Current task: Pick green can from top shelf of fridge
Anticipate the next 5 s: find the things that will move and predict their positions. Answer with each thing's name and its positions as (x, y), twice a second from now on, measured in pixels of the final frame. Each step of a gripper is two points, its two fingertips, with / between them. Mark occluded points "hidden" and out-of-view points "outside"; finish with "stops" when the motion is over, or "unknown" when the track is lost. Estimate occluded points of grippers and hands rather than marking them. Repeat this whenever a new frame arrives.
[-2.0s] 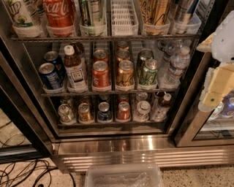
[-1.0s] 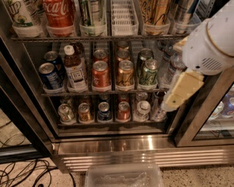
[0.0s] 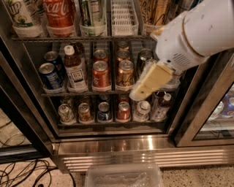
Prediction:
robot gripper: (133, 98)/(151, 35) (100, 83)/(130, 19) (87, 71)/(122, 7) (73, 74)/(116, 14) (53, 71)/(107, 17) (47, 64)/(111, 16) (63, 56)/(132, 15) (68, 54)/(137, 19) (66, 52)/(135, 17) (64, 47)/(130, 15) (63, 40)/(121, 13)

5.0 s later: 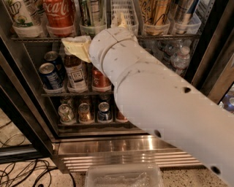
robot gripper: (63, 40)/(121, 13) (60, 34)/(111, 8) (61, 27)/(106, 5) (65, 22)/(105, 2) (67, 18)/(105, 1) (68, 17)/(106, 1) (69, 15)/(106, 0) (70, 12)/(106, 0) (72, 10)/(106, 0) (74, 8)/(104, 0) (74, 6)/(104, 0)

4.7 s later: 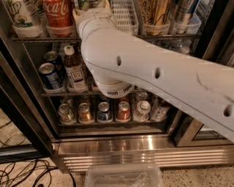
green can: (92, 12) hidden hidden hidden hidden (102, 9) (100, 10) (96, 11) (91, 7) (92, 3) (92, 3)
robot gripper: (75, 8)/(104, 0) (74, 5)/(104, 0) (74, 2)/(104, 0) (76, 1)/(105, 0) (81, 4)/(109, 0) (85, 6)/(113, 0) (85, 9)/(113, 0) (80, 10)/(109, 0) (70, 5)/(105, 0) (67, 0)/(107, 0) (67, 0)/(109, 0)

